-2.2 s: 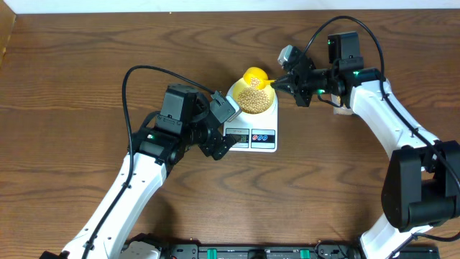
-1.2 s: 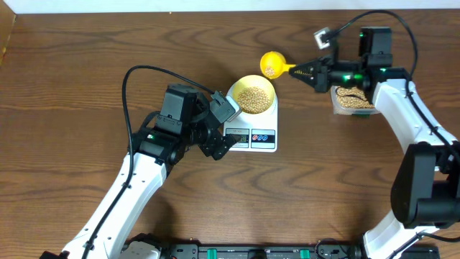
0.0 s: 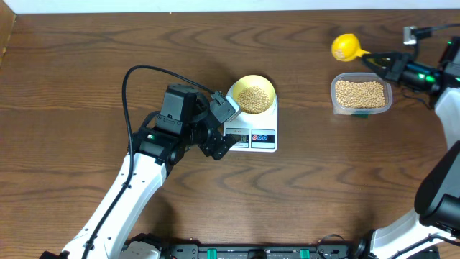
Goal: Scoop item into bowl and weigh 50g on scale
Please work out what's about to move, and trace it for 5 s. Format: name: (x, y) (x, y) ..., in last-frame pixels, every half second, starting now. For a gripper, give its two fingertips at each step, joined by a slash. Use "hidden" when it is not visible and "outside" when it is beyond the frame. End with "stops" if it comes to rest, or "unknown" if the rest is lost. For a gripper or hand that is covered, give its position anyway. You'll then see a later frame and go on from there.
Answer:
yellow measuring scoop: (354, 50) (372, 63) (373, 75) (367, 85) (372, 84) (378, 81) (385, 79) (389, 83) (375, 89) (372, 95) (371, 97)
robot's right gripper: (365, 58)/(365, 58) (386, 70)/(386, 70) (384, 87)/(384, 87) (376, 90)/(376, 90) (370, 85)/(370, 85) (385, 76)/(385, 76) (386, 81)/(386, 81) (392, 83)/(392, 83) (375, 85)/(375, 85) (371, 87)/(375, 93) (359, 82)/(384, 104)

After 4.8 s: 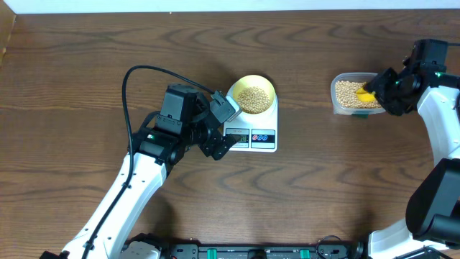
robot's right gripper: (366, 86)/(379, 100) (359, 82)/(386, 102) (364, 82)/(397, 95) (368, 95)/(406, 97) (373, 98)/(413, 100) stops

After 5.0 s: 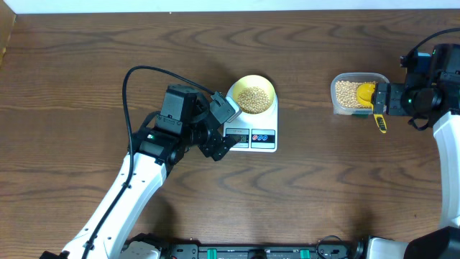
robot's left gripper: (220, 114)/(239, 139) (220, 115)/(239, 140) (209, 129)/(232, 150) (190, 143)/(218, 158) (174, 147)/(204, 157) (152, 145)/(184, 149) (140, 146)/(173, 146) stops

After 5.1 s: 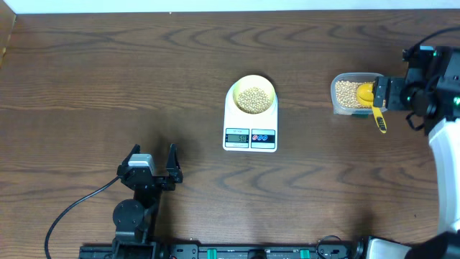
robot's right gripper: (374, 87)/(414, 88) (360, 110)/(399, 110) (343, 139)/(382, 137) (343, 148)/(383, 146) (349, 144)/(391, 143) stops

